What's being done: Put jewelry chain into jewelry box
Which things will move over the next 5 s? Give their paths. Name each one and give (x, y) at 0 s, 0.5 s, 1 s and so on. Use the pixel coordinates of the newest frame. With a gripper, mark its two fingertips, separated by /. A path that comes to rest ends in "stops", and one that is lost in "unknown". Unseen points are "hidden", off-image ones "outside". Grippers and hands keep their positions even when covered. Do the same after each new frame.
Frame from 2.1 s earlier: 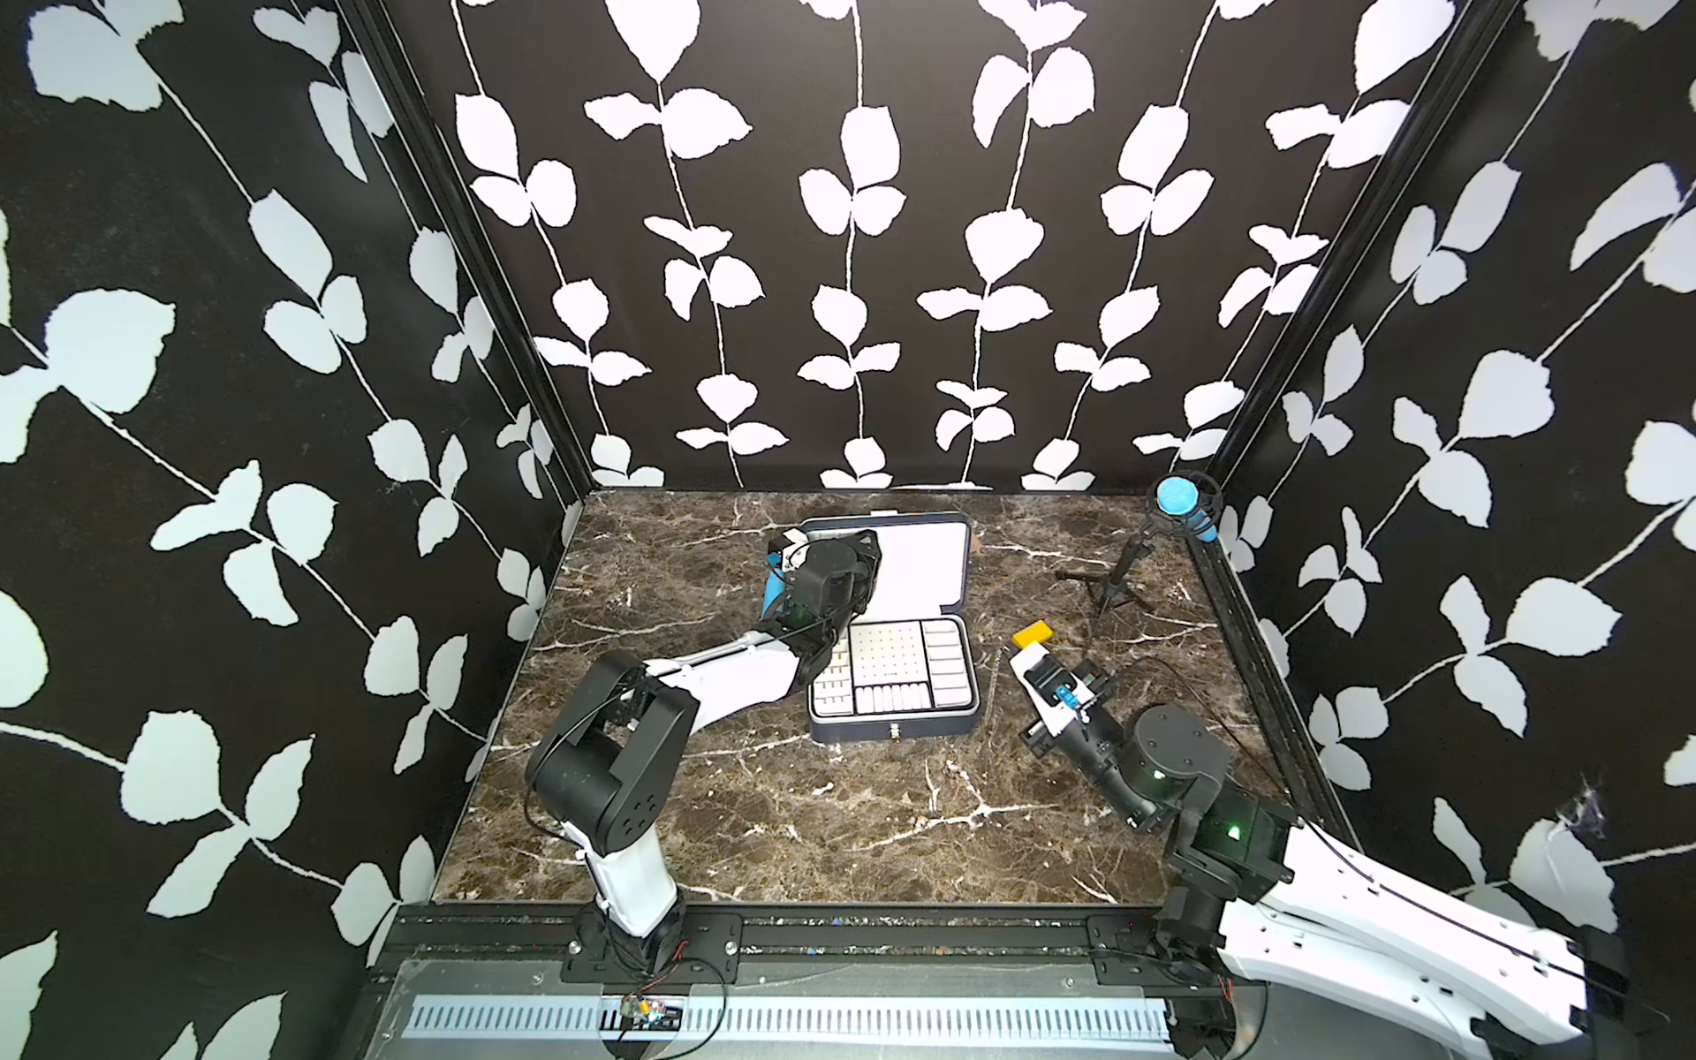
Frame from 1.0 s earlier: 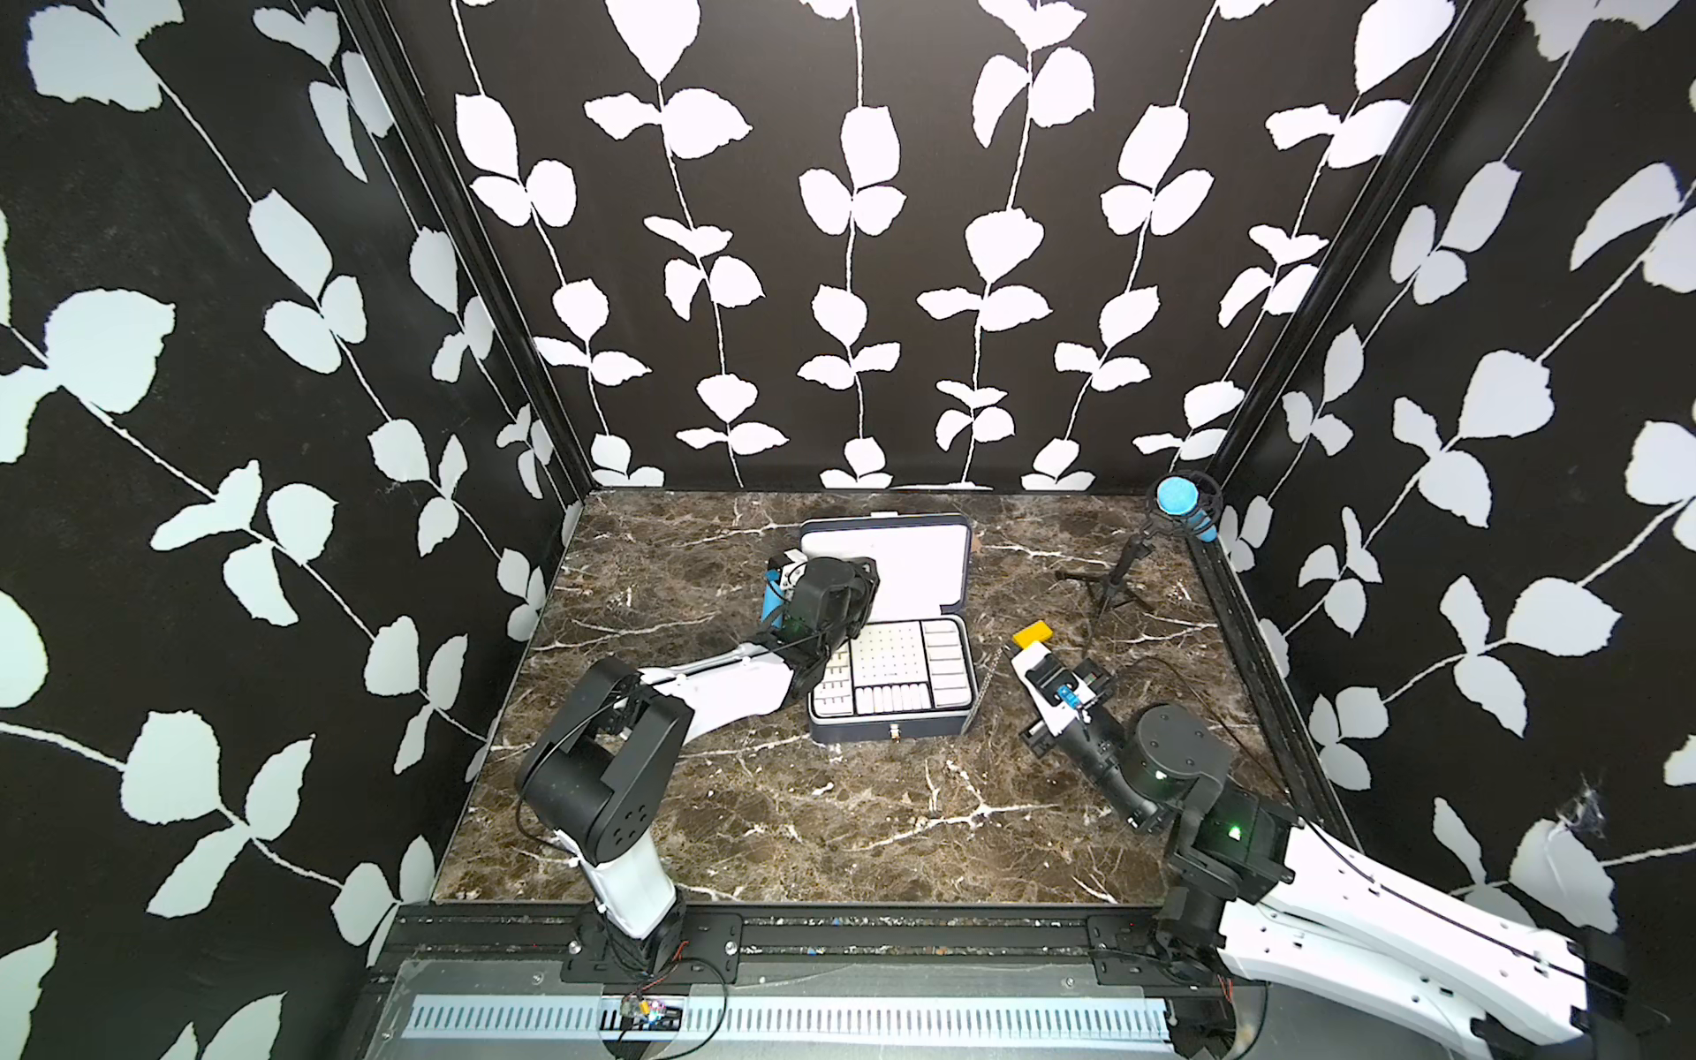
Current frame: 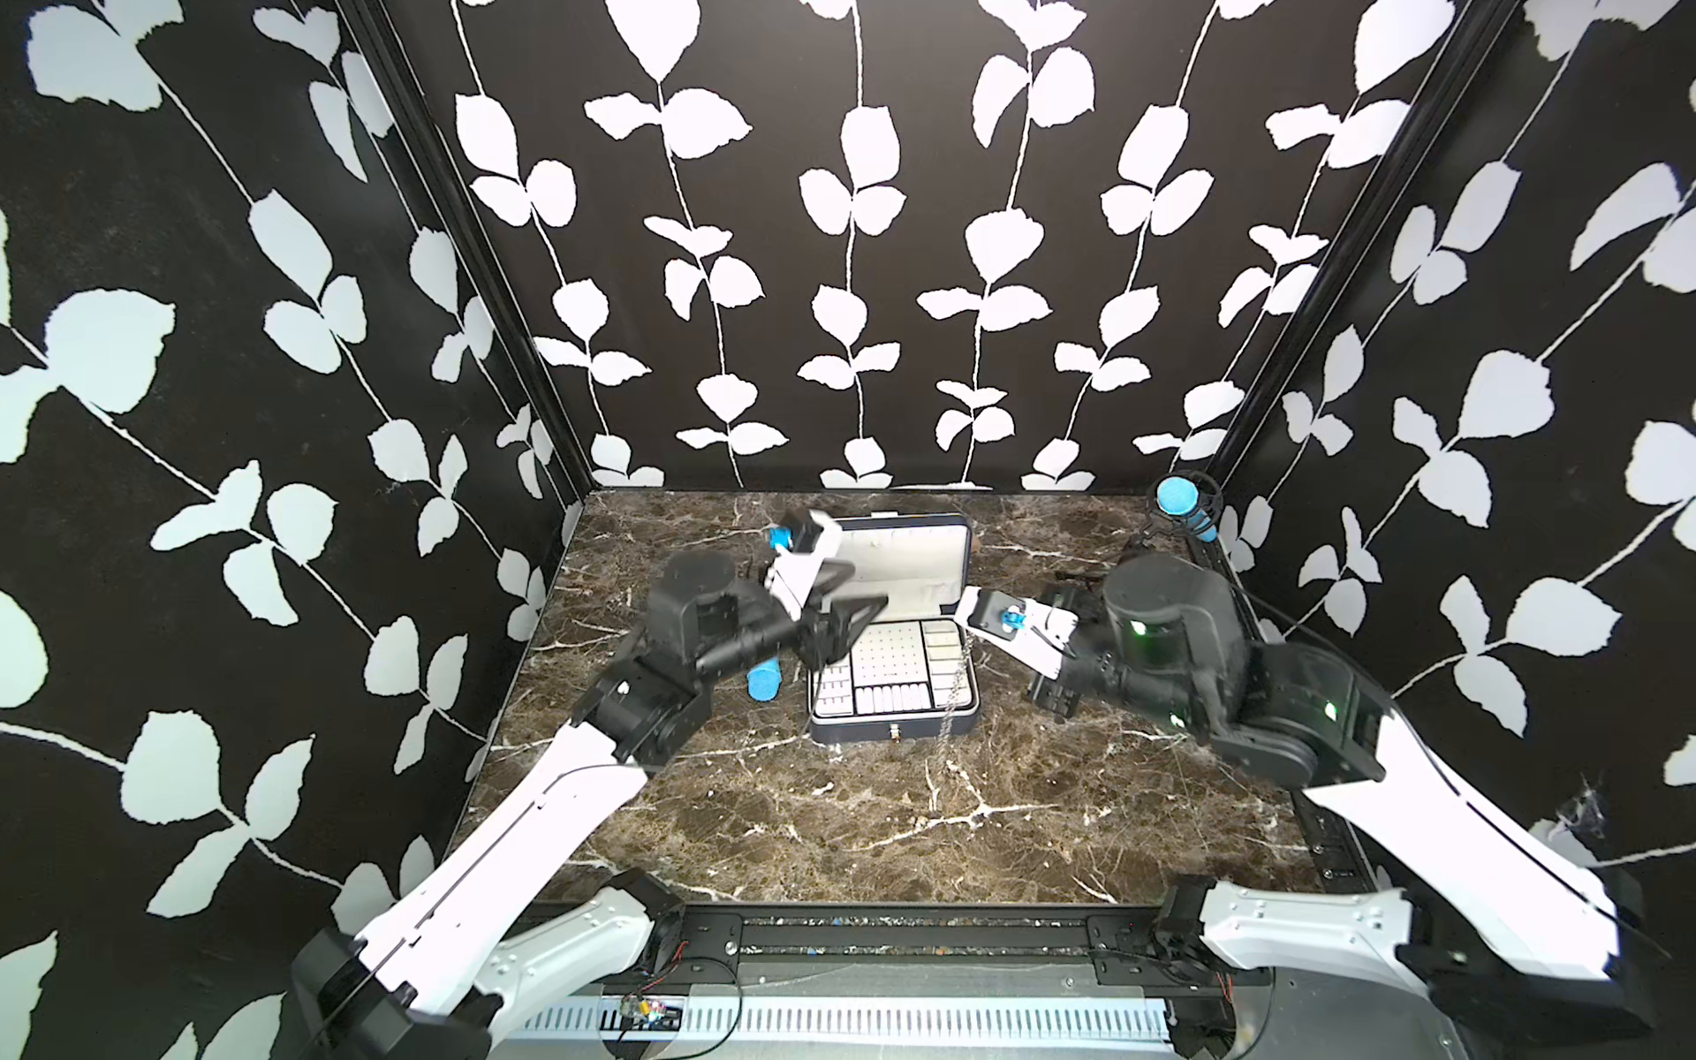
silver jewelry chain: (951, 700) (970, 734) (970, 742) (977, 746) (980, 747) (980, 747) (971, 747) (943, 729) (908, 643) (893, 591) (893, 580)
robot's left gripper: (853, 570)/(884, 600) (895, 637)/(910, 683) (955, 685)/(960, 733) (973, 694)/(976, 734) (980, 705)/(981, 730) (982, 716)/(982, 721) (982, 717)/(982, 719) (948, 701)/(948, 702) (912, 604)/(913, 605) (885, 539)/(886, 540) (871, 534)/(872, 535)
robot's right gripper: (979, 624)/(980, 623) (989, 662)/(989, 660) (991, 671)/(991, 669) (994, 672)/(994, 670) (995, 672)/(995, 670) (996, 673)/(996, 671) (995, 669)/(995, 667) (963, 636)/(963, 635) (923, 560)/(924, 559) (898, 521)/(899, 520) (914, 509)/(915, 509)

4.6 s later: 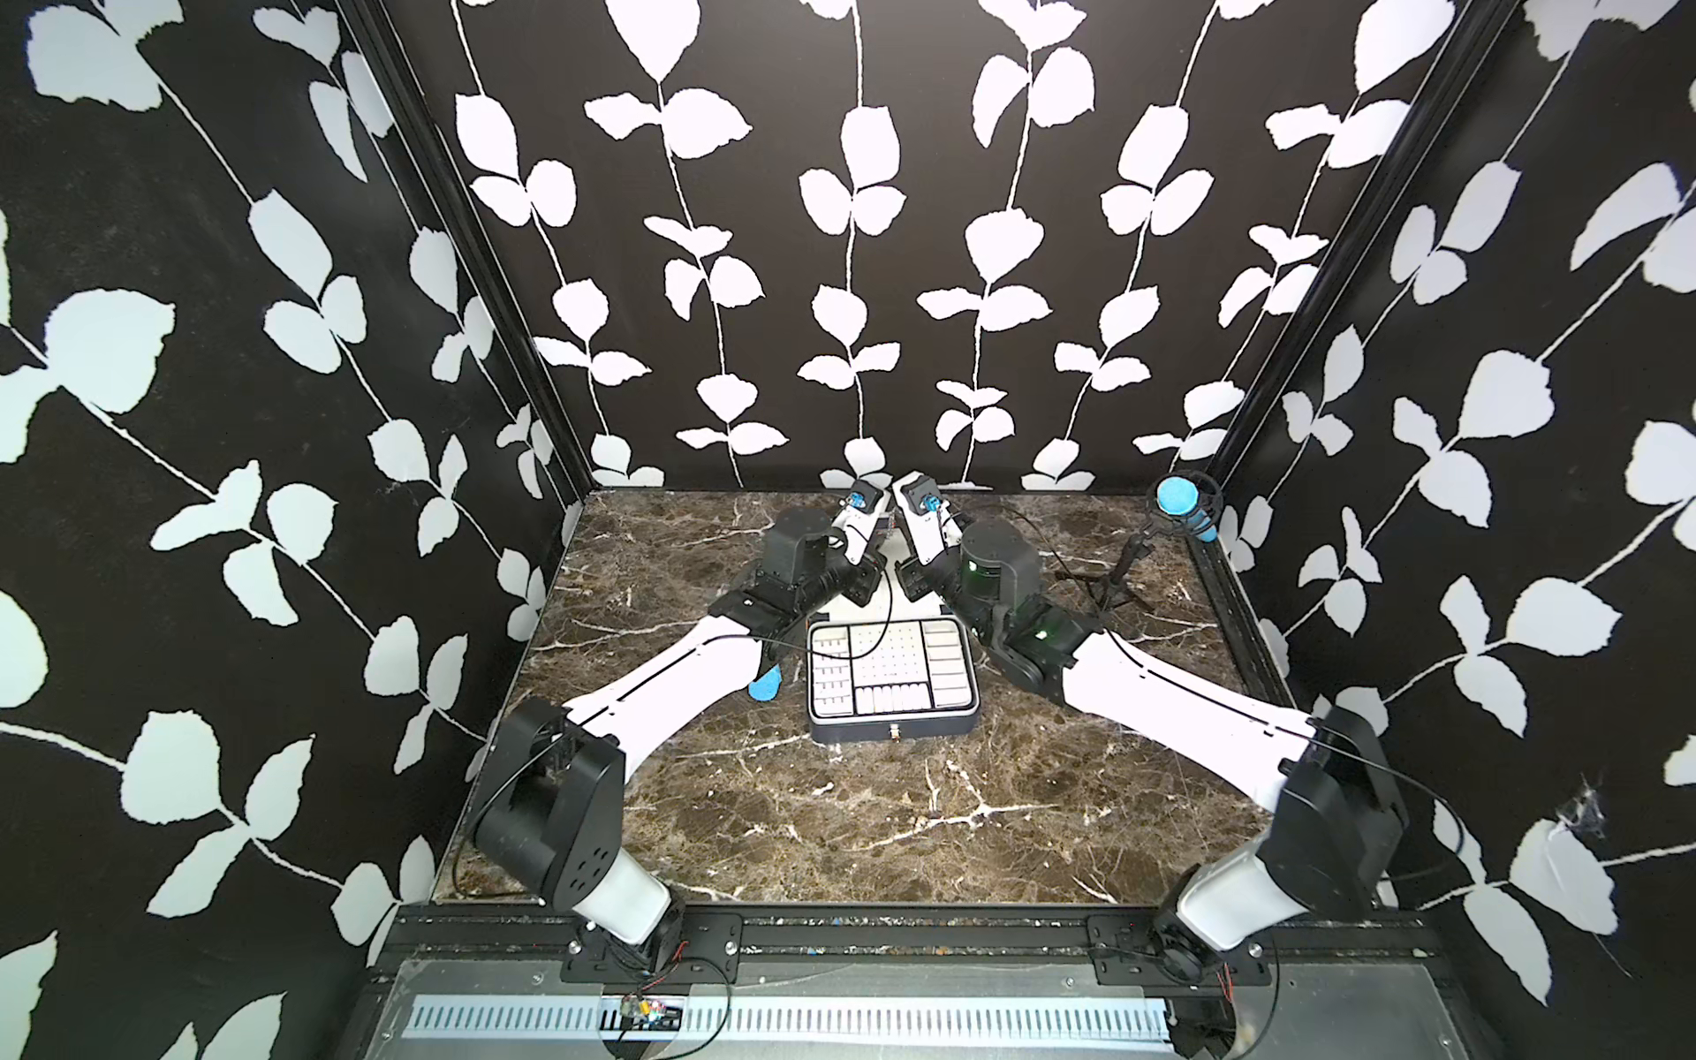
robot's left gripper: (881, 538)/(882, 538) (871, 534)/(873, 535) (869, 542)/(870, 542) (867, 544)/(868, 544) (870, 538)/(870, 539) (866, 536)/(874, 540) (858, 537)/(876, 546) stops
robot's right gripper: (897, 515)/(899, 514) (915, 511)/(917, 510) (912, 536)/(914, 535) stops

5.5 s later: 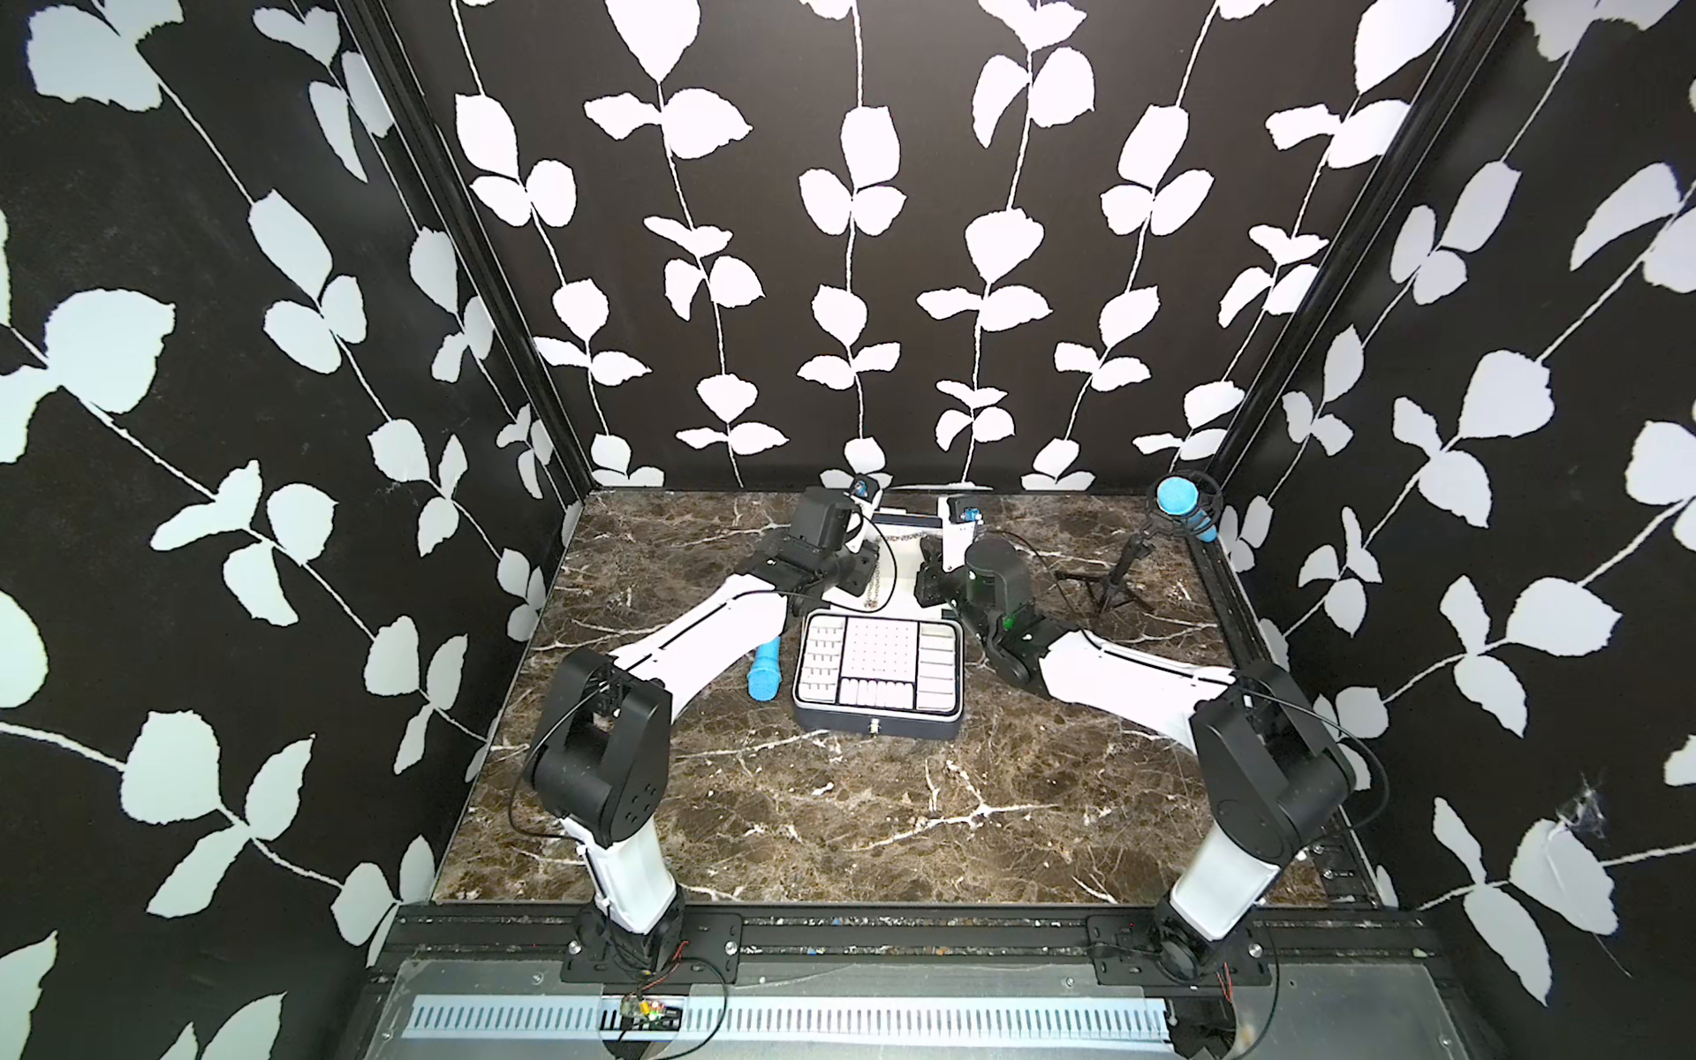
robot's left gripper: (845, 539)/(870, 551) (831, 550)/(858, 563) (838, 556)/(866, 566) (856, 561)/(873, 565) (862, 556)/(876, 559) (862, 556)/(876, 559) (860, 556)/(878, 559) (851, 560)/(871, 564) (800, 581)/(828, 583) (780, 649)/(808, 647) (769, 652)/(797, 648)
robot's right gripper: (923, 540)/(924, 540) (937, 548)/(938, 547) (936, 563)/(937, 563) (932, 578)/(933, 578) (927, 588)/(928, 588) (922, 597)/(923, 597) (919, 602)/(926, 601) (917, 602)/(936, 600) (923, 598)/(949, 586) (908, 546)/(942, 490) (890, 560)/(908, 500)

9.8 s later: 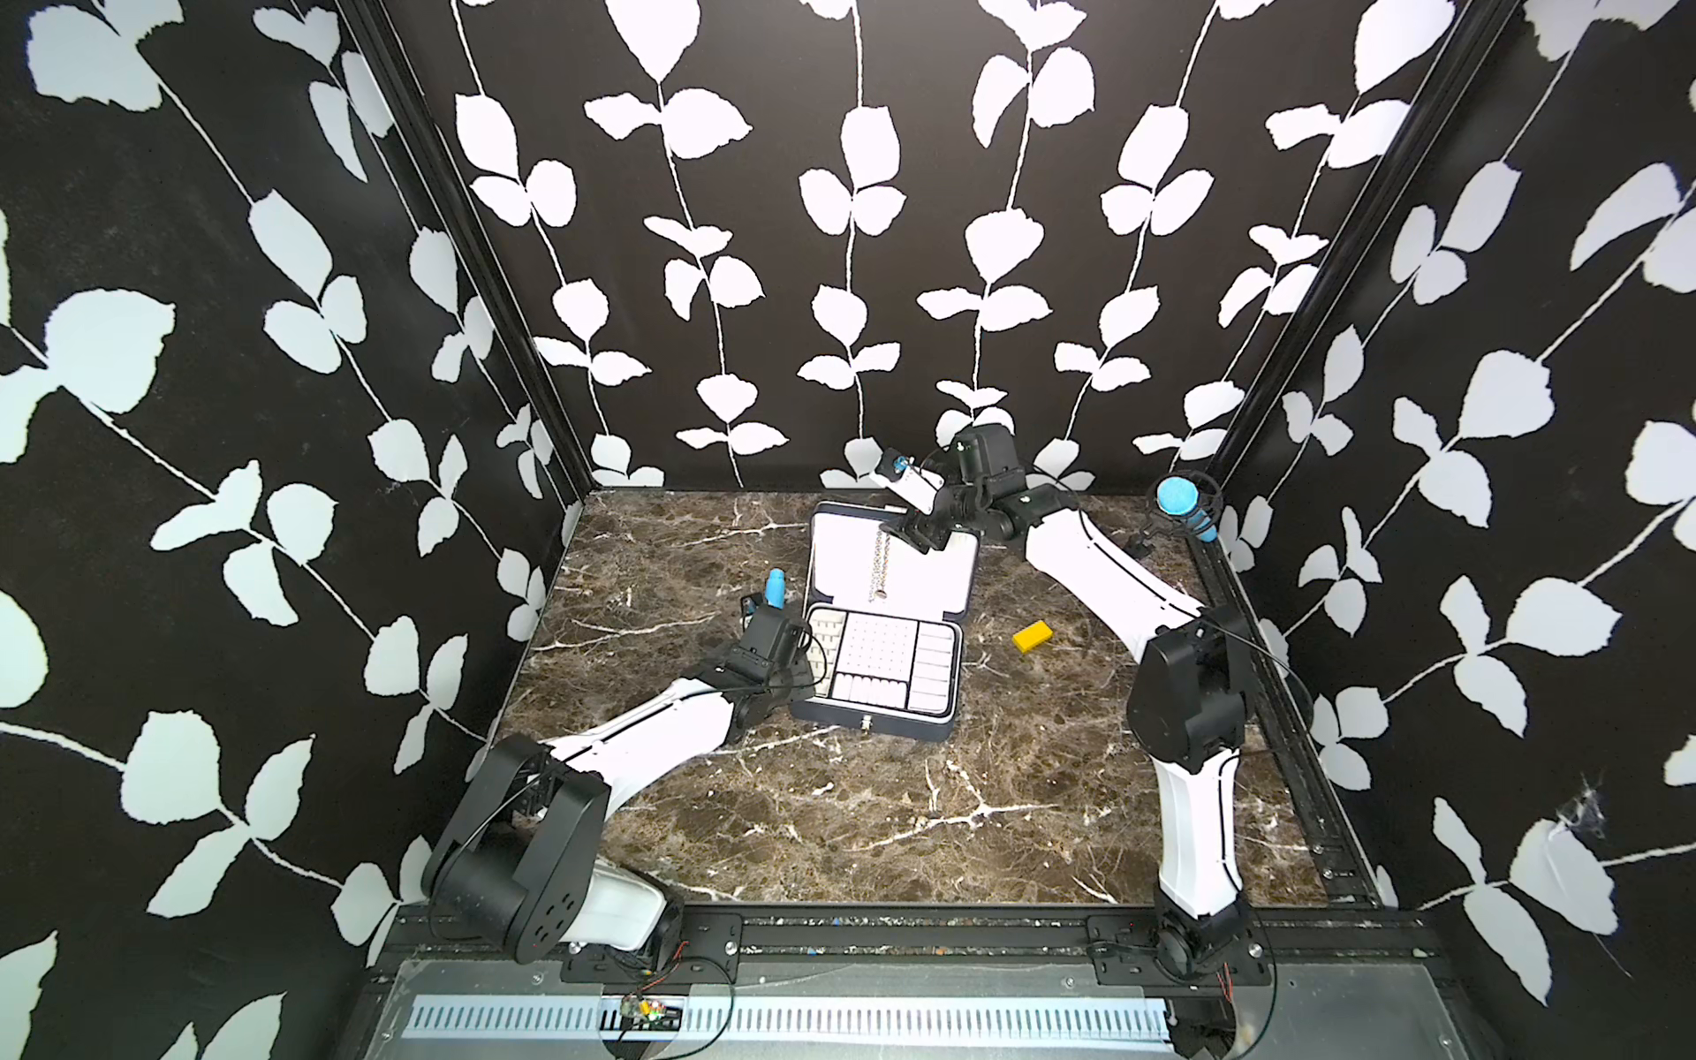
robot's left gripper: (778, 678)/(801, 672) (777, 678)/(801, 672) (777, 677)/(801, 671) (777, 678)/(801, 672) (777, 678)/(802, 673) (798, 598)/(825, 596) (837, 563)/(861, 566) (847, 565)/(868, 569) (857, 575)/(876, 581) stops
robot's right gripper: (882, 526)/(902, 488) (885, 528)/(902, 493) (886, 527)/(901, 497) (881, 528)/(913, 478) (911, 492)/(959, 453) (968, 539)/(1015, 560) (931, 591)/(955, 625) (919, 571)/(930, 602) (918, 579)/(920, 589) stops

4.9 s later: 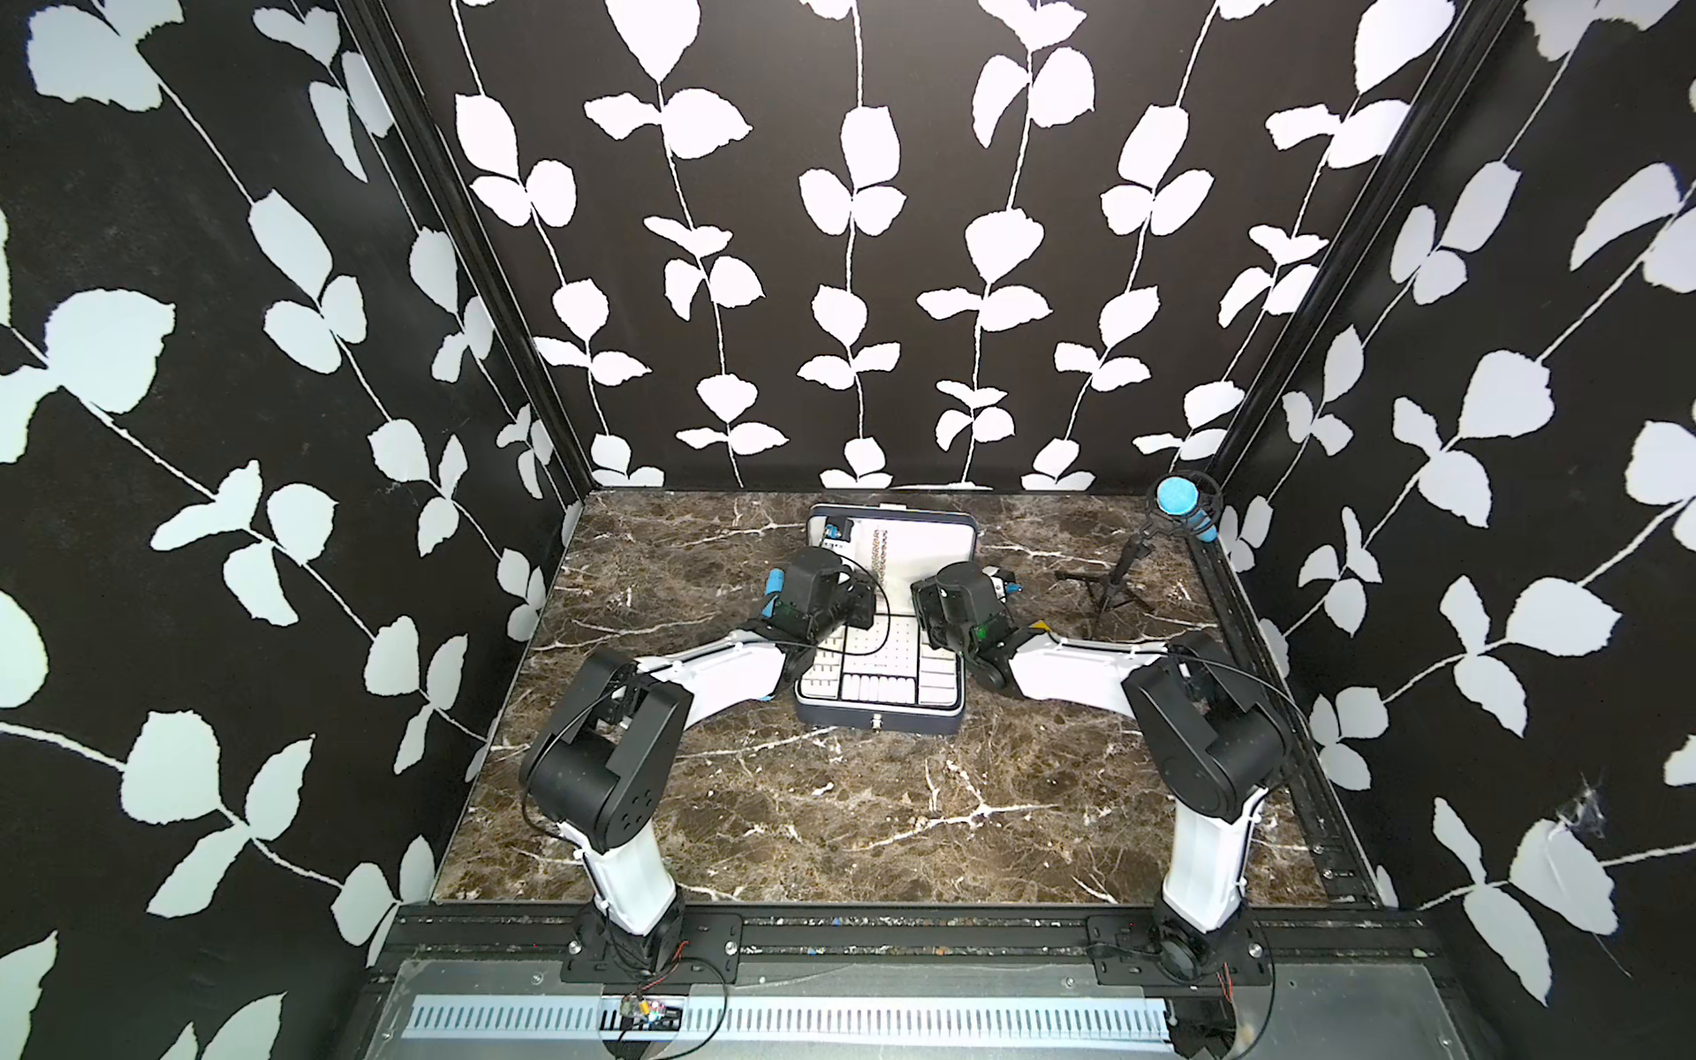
robot's left gripper: (861, 575)/(877, 578) (865, 572)/(879, 575) (874, 567)/(875, 567) (872, 565)/(873, 566) (870, 549)/(870, 549) (869, 534)/(870, 534) (870, 525)/(872, 525) (869, 524)/(871, 524) (853, 563)/(854, 563) (846, 570)/(859, 572) (839, 554)/(863, 558)

